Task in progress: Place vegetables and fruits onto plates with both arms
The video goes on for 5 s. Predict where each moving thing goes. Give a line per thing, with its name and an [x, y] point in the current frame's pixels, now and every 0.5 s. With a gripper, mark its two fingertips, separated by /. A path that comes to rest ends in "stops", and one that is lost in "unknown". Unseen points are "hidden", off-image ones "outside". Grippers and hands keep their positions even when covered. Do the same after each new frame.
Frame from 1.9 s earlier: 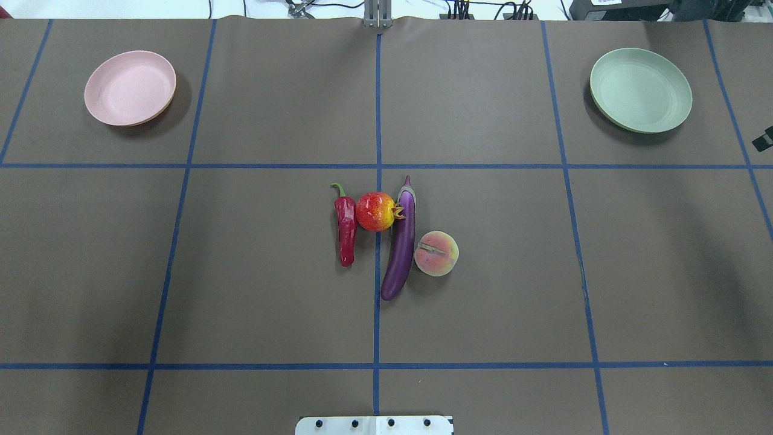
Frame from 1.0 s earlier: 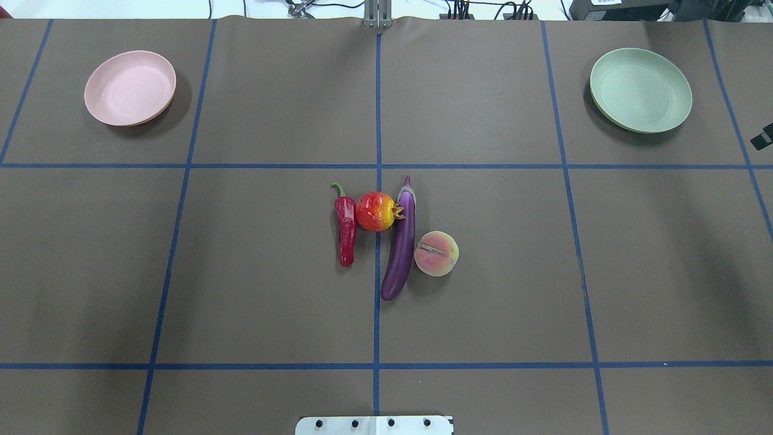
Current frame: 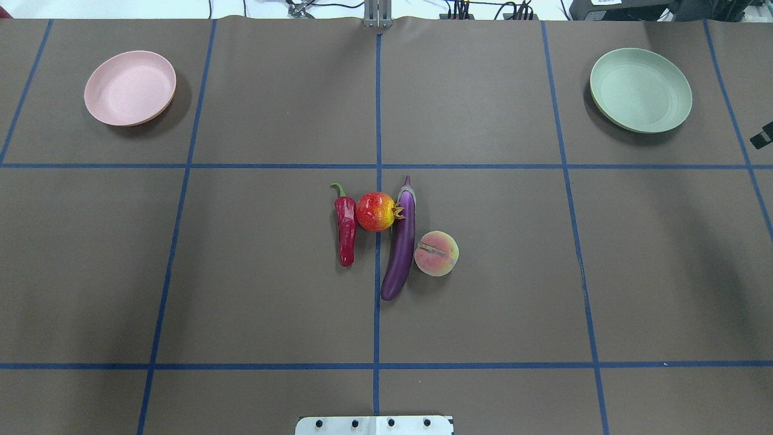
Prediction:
robot's left gripper: outside outside outside outside outside outside outside/[15, 155] [112, 161]/[157, 161] [237, 200]/[283, 201] [307, 220]/[351, 225] [328, 230]/[370, 236]
robot's right gripper: [753, 145]/outside [756, 151]/outside [756, 151]/outside [754, 149]/outside [757, 153]/outside [749, 158]/outside [710, 158]/[747, 144] [676, 159]/[714, 147] [668, 160]/[706, 148] [649, 162]/[688, 151] [614, 165]/[653, 159]

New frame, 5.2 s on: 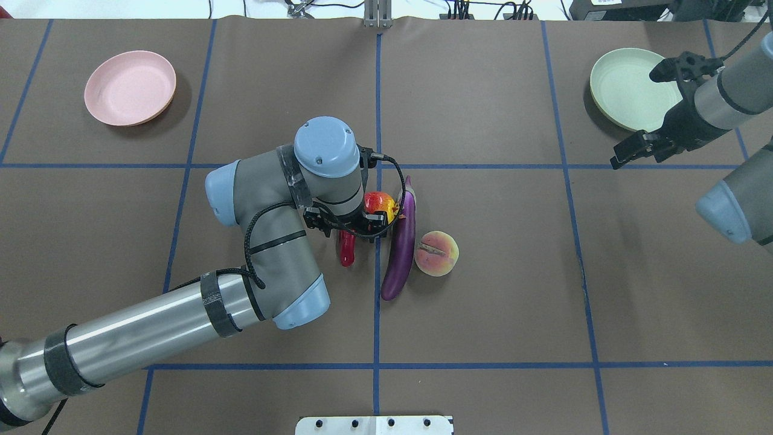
red chili pepper: [345, 227] [345, 221] [332, 211] [263, 169] [194, 127] [122, 67] [131, 73] stops
robot's left gripper: [330, 232]/[371, 238] [337, 237]/[360, 240] [327, 222]/[340, 224] [250, 178]/[263, 179] [156, 123]/[170, 124] [113, 82]/[126, 82] [116, 73]/[136, 74] [106, 67]/[149, 68] [111, 65]/[154, 65] stops
robot's right gripper: [612, 165]/[652, 159] [612, 167]/[652, 161] [592, 164]/[633, 160] [522, 160]/[565, 163] [462, 170]/[506, 180] [413, 187]/[458, 202] [389, 199]/[434, 215] [368, 195]/[413, 211] [355, 187]/[398, 203] [355, 189]/[398, 205] [356, 195]/[398, 211]

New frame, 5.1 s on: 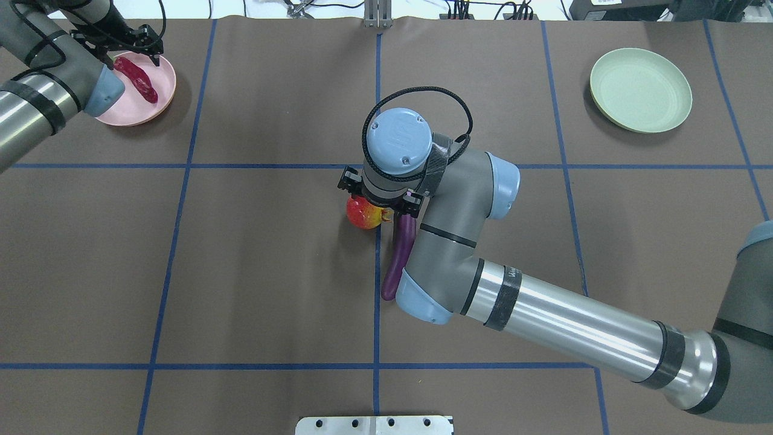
red-yellow pomegranate: [366, 209] [365, 211] [362, 210] [361, 208] [361, 207] [361, 207] [356, 200] [365, 174] [423, 114] [504, 74] [630, 58]
robot's left gripper: [113, 66]/[156, 63] [113, 67]/[156, 64] [111, 69]/[154, 65] [111, 69]/[154, 65] [114, 67]/[157, 62] [114, 70]/[157, 64] [117, 68]/[159, 62] [123, 68]/[166, 60] [130, 67]/[173, 58] [190, 83]/[231, 68] [303, 155]/[346, 139]
robot's right gripper: [356, 196]/[398, 212] [355, 201]/[395, 217] [350, 199]/[388, 216] [345, 191]/[382, 210] [349, 190]/[386, 210] [349, 192]/[383, 209] [345, 191]/[375, 208] [339, 167]/[371, 187] [428, 86]/[461, 106] [574, 32]/[610, 40] [649, 44]/[686, 46]

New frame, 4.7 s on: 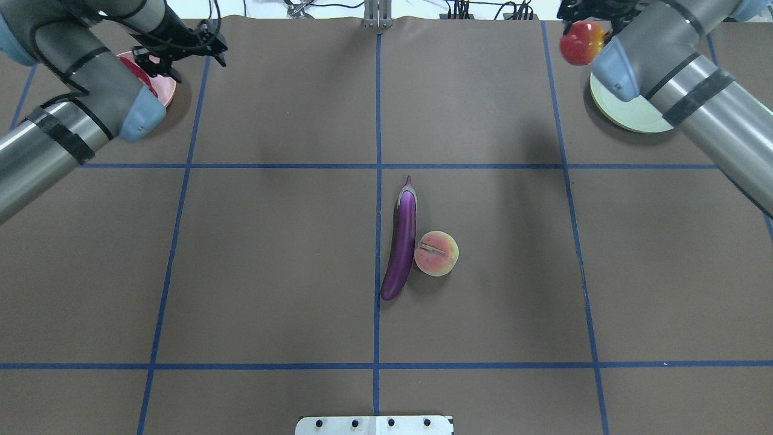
red-yellow pomegranate: [583, 43] [666, 70] [667, 93] [669, 94] [674, 95] stops
purple eggplant: [401, 242] [401, 242] [401, 242] [401, 242] [401, 242] [401, 242] [374, 206] [330, 146] [244, 92] [147, 53] [112, 51]
robot's left gripper: [238, 112]/[280, 96] [337, 190]/[382, 176] [378, 230]/[422, 218] [383, 214]/[428, 211] [377, 214]/[420, 215] [384, 220]/[418, 221] [397, 210]/[413, 210] [355, 142]/[371, 142] [242, 79]/[258, 80] [135, 41]/[151, 42] [99, 38]/[116, 39]
robot's right gripper: [618, 30]/[655, 35] [650, 63]/[685, 64] [650, 88]/[684, 89] [648, 86]/[692, 87] [660, 77]/[705, 76] [661, 63]/[706, 62] [619, 69]/[663, 72] [525, 118]/[567, 128] [463, 170]/[505, 184] [447, 187]/[490, 202] [448, 190]/[490, 205]

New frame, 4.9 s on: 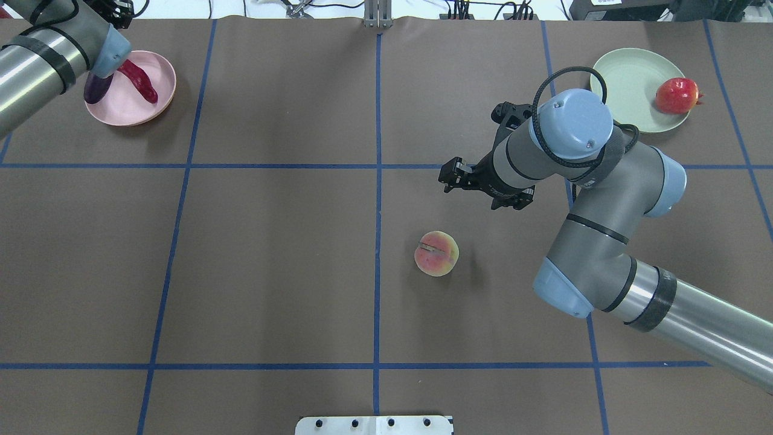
purple eggplant: [110, 47] [118, 64] [123, 75] [123, 75] [123, 75] [123, 75] [123, 75] [123, 75] [123, 75] [123, 75] hidden
peach: [436, 254] [436, 254] [436, 254] [436, 254] [436, 254] [436, 254] [436, 254] [435, 252] [443, 231] [460, 199] [537, 140]
robot's left gripper: [100, 36]/[117, 37] [114, 50]/[132, 51] [120, 58]/[146, 60] [121, 38]/[166, 41] [137, 33]/[184, 32] [141, 34]/[188, 33] [143, 35]/[190, 33] [144, 38]/[191, 35] [147, 41]/[194, 38] [150, 46]/[197, 43] [169, 61]/[215, 57]
robot's right gripper: [447, 189]/[490, 204] [449, 191]/[492, 206] [452, 191]/[495, 206] [457, 197]/[500, 212] [446, 230]/[490, 245] [417, 256]/[461, 270] [411, 259]/[455, 273] [405, 249]/[448, 263] [414, 242]/[451, 254] [433, 202]/[471, 215] [525, 116]/[565, 122]

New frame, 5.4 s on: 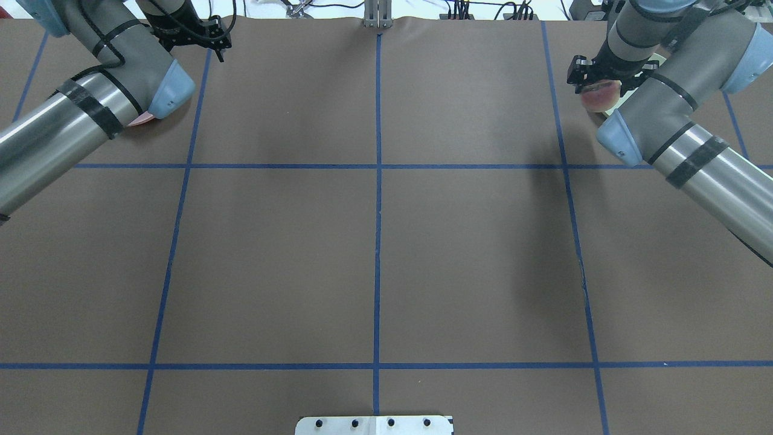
peach: [601, 92] [624, 91] [632, 94] [630, 94] stops
robot's left gripper: [175, 63]/[220, 60] [174, 70]/[220, 67] [172, 73]/[217, 70] [148, 92]/[194, 89] [105, 121]/[153, 122] [9, 138]/[58, 143] outside outside outside outside outside
robot's right gripper: [575, 92]/[614, 94] [601, 89]/[639, 90] [614, 89]/[658, 88] [633, 61]/[679, 61] [640, 81]/[691, 84] [669, 121]/[723, 126] [724, 144]/outside outside outside outside outside

